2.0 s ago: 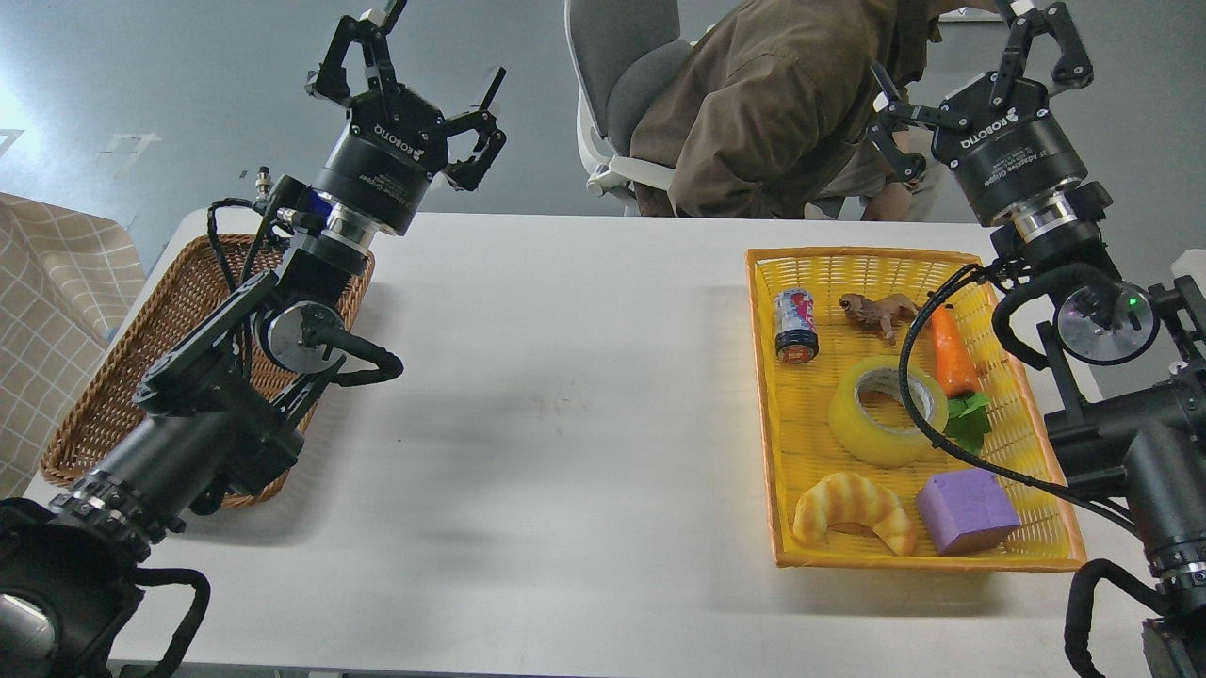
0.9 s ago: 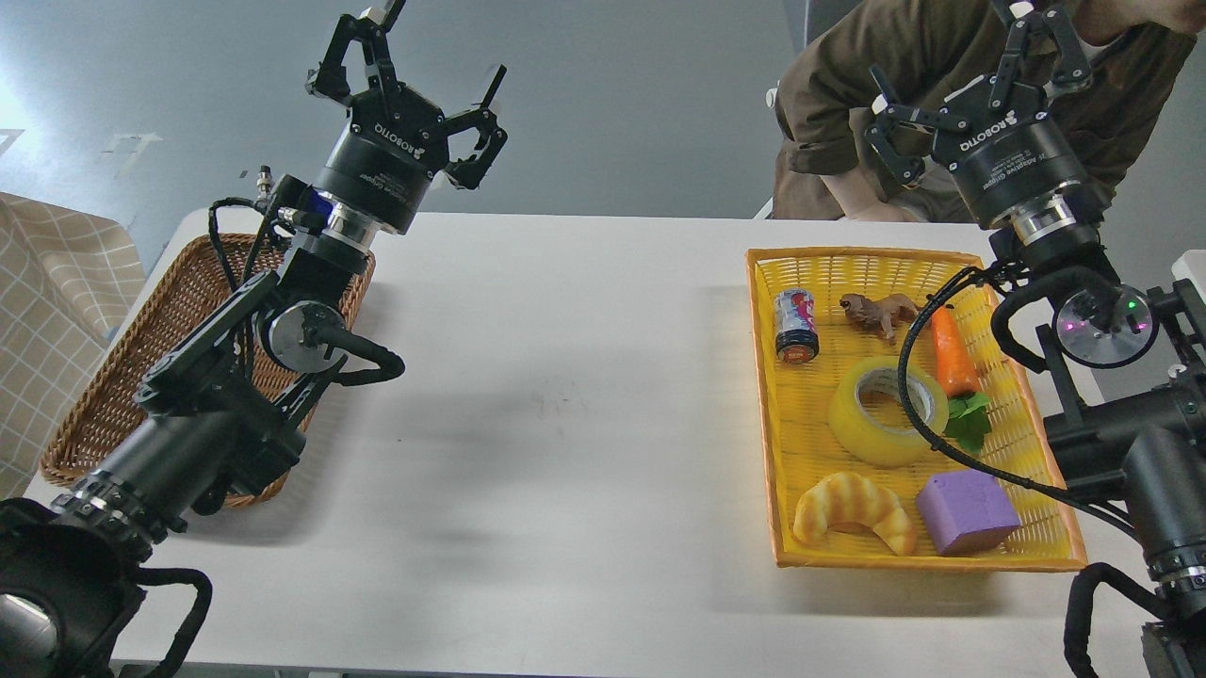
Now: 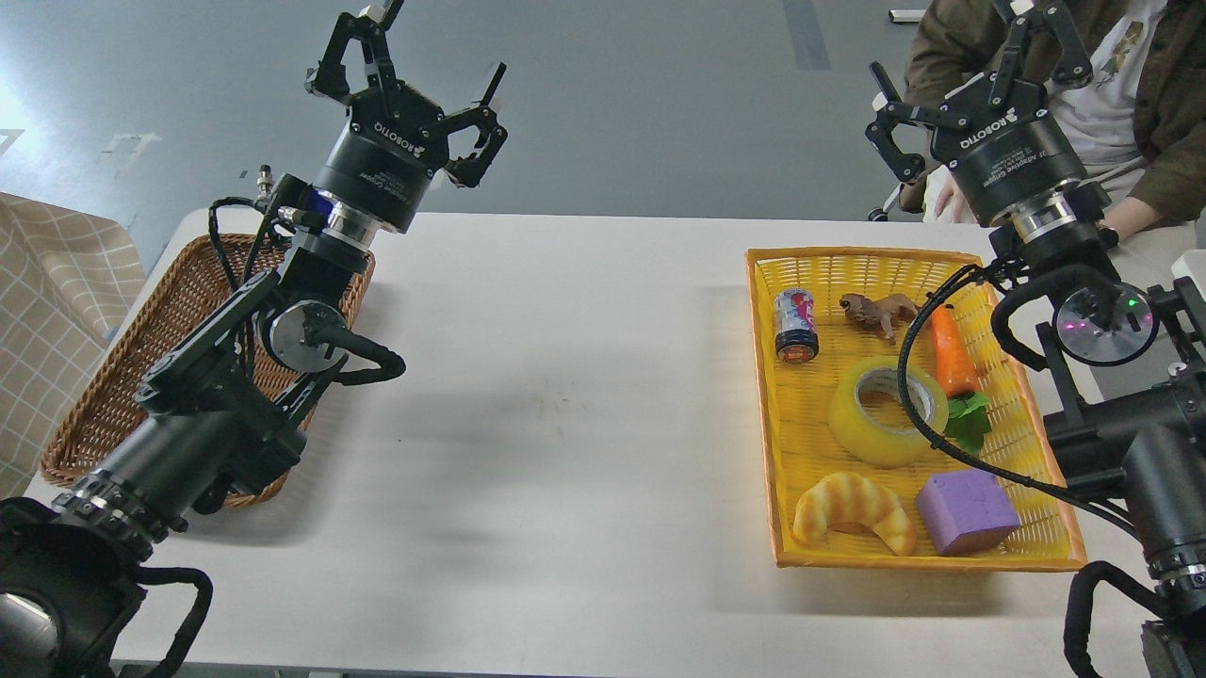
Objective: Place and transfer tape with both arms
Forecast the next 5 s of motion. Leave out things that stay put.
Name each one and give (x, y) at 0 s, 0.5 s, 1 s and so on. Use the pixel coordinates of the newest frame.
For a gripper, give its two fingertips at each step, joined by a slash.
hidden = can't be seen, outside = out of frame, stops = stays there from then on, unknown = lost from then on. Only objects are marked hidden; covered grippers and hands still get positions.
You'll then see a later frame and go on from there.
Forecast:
robot's right gripper: outside/(884, 57) outside/(885, 54) outside/(886, 55) outside/(870, 60) outside/(882, 80) (926, 88)/(946, 155) (936, 208)/(990, 242) (918, 289)/(995, 279) (897, 341)/(970, 318) (894, 406)/(962, 376) (895, 395)/(948, 372)

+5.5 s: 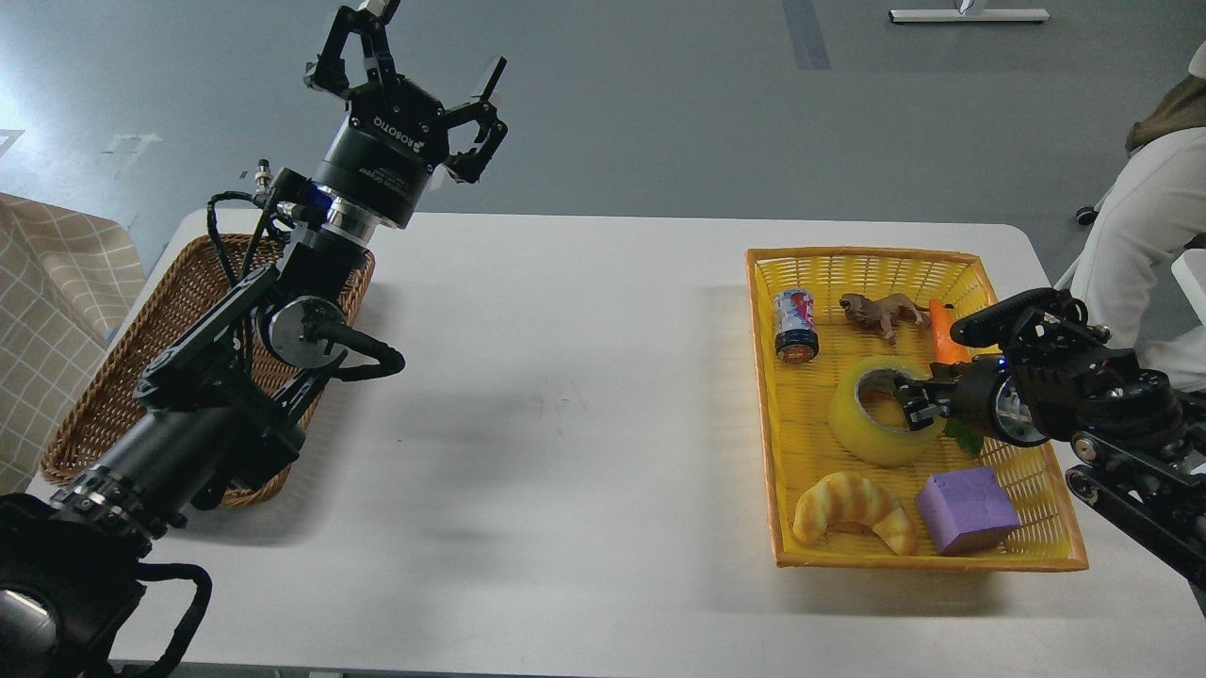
yellow tape roll: (887, 411) (859, 363) (822, 300) (749, 260) (623, 319) (600, 367) (595, 382) (610, 390) (617, 394) stops
robot's right gripper: (899, 388)/(925, 377) (901, 365)/(901, 365) (873, 288)/(873, 288) (780, 231)/(780, 231) (651, 293)/(651, 293) (628, 346)/(628, 346) (620, 357)/(620, 357) (636, 367)/(636, 367) (608, 382)/(667, 349) (599, 339)/(662, 307) (695, 213)/(766, 191)

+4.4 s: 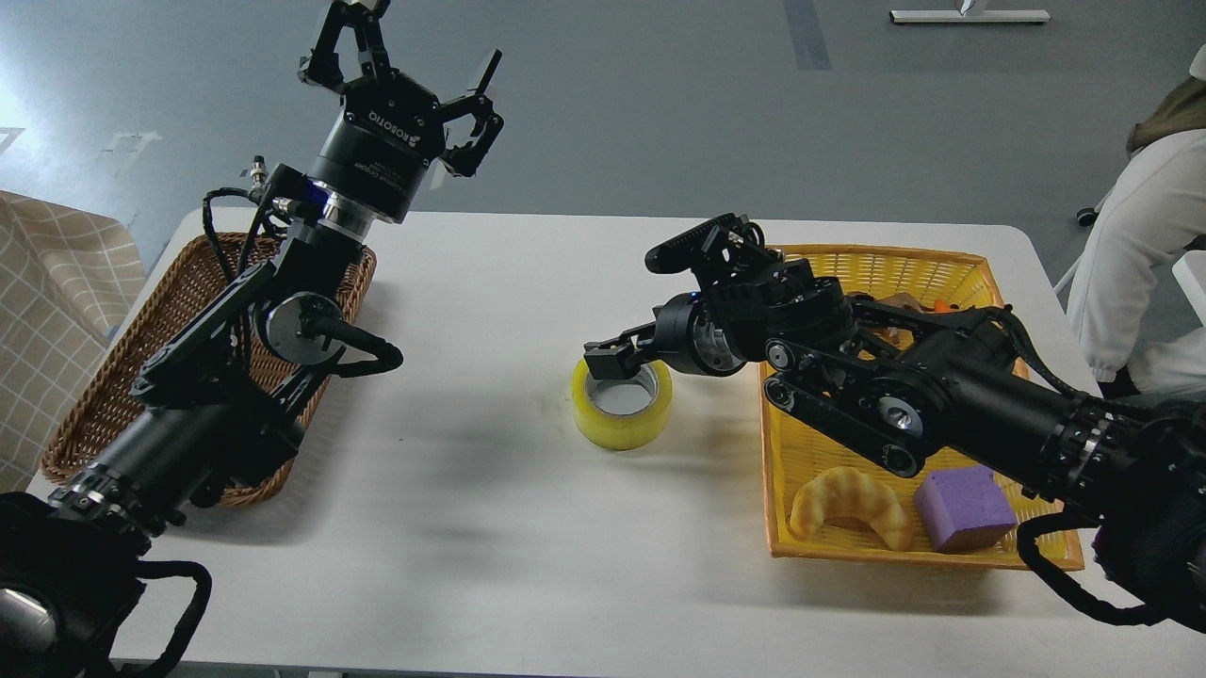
robot's left gripper: outside/(485, 48) outside/(485, 45) outside/(483, 37) outside/(478, 23) outside/(512, 36) (560, 3)/(571, 75) (673, 152)/(623, 137) (632, 298)/(585, 248) (628, 317)/(579, 270) (607, 340)/(554, 297) (633, 370)/(584, 329)
robot's right gripper: (591, 352)/(654, 319) (686, 228)/(756, 201) (822, 5)/(833, 81) outside outside outside/(920, 29) (1092, 20)/(967, 89) (1097, 69)/(977, 132) (1098, 93)/(980, 152) stops

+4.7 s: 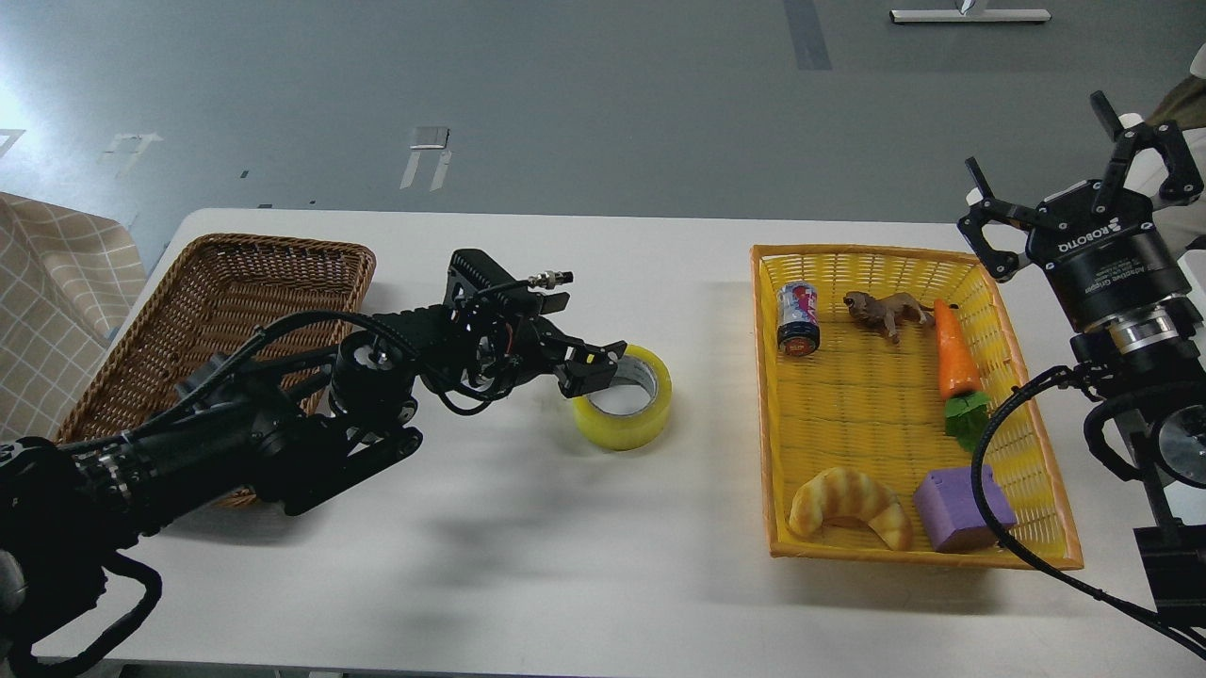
yellow tape roll: (620, 395) (620, 395) (620, 396) (615, 398) (597, 347) (504, 242) (352, 229) (259, 288) (233, 333) (227, 361) (224, 372)
robot's left gripper: (621, 347)/(571, 305) (624, 382)/(577, 342) (602, 374)/(573, 351) (589, 369)/(589, 369) (593, 296)/(593, 296) (466, 184)/(466, 184) (291, 189)/(291, 189) (214, 265)/(214, 265) (183, 310)/(183, 310) (183, 341)/(183, 341) (218, 349)/(154, 334)

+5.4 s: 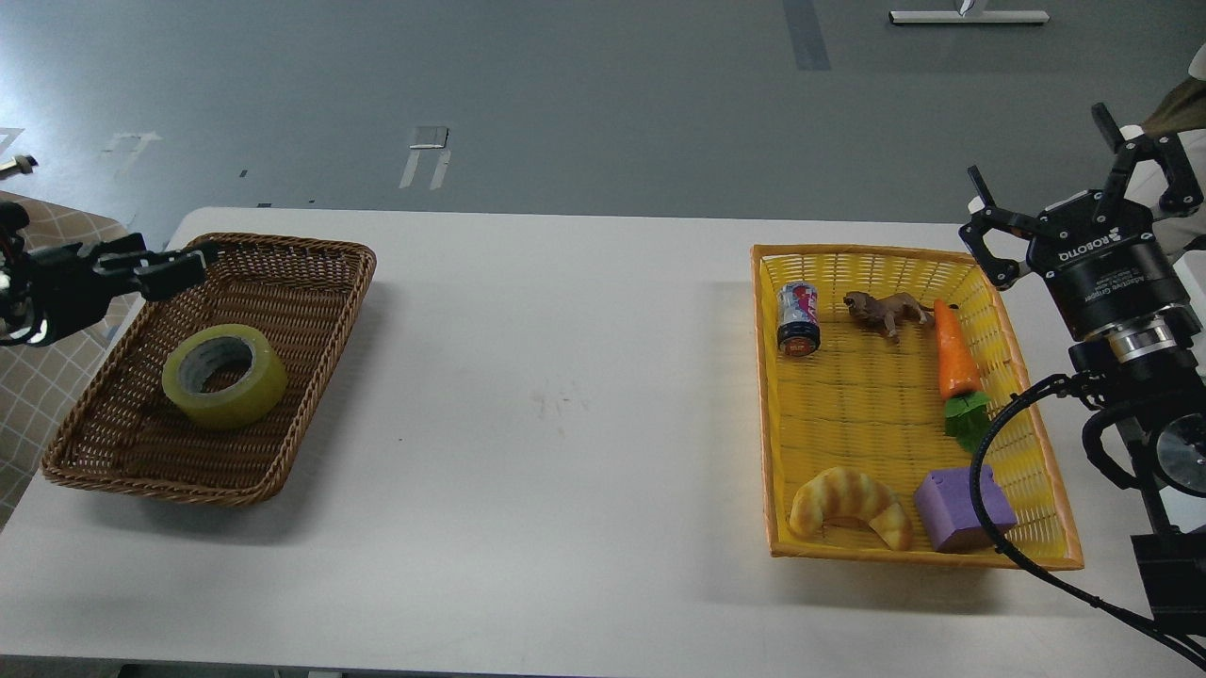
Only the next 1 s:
robot's left gripper: (211, 225)/(144, 220) outside/(300, 9) outside
robot's right gripper: (1100, 107)/(983, 163) (1113, 50)/(989, 114) outside/(957, 45)

